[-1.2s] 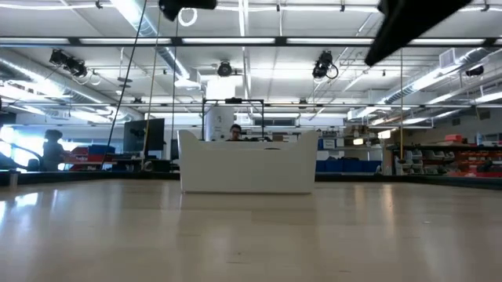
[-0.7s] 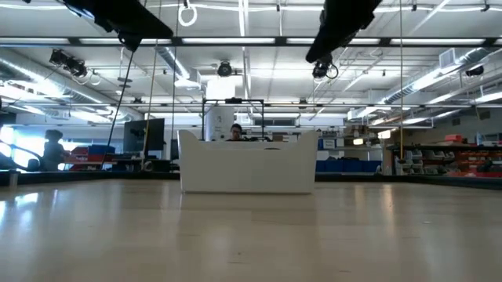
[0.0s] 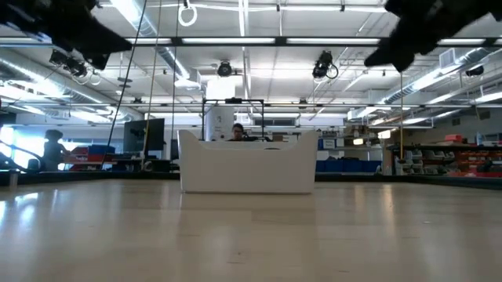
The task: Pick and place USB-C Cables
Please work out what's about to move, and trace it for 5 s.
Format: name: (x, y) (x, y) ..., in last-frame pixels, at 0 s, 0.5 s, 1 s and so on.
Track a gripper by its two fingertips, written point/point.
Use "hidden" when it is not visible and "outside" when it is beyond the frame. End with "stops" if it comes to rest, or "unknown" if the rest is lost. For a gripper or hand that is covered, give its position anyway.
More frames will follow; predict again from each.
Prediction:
robot's left gripper: (132, 43)/(132, 43) (119, 67)/(119, 67) (114, 73)/(114, 73) (115, 75)/(115, 75) (117, 76)/(117, 76) (121, 78)/(121, 78) stops
robot's right gripper: (363, 60)/(363, 60) (393, 66)/(393, 66) (402, 68)/(402, 68) (402, 70)/(402, 70) stops

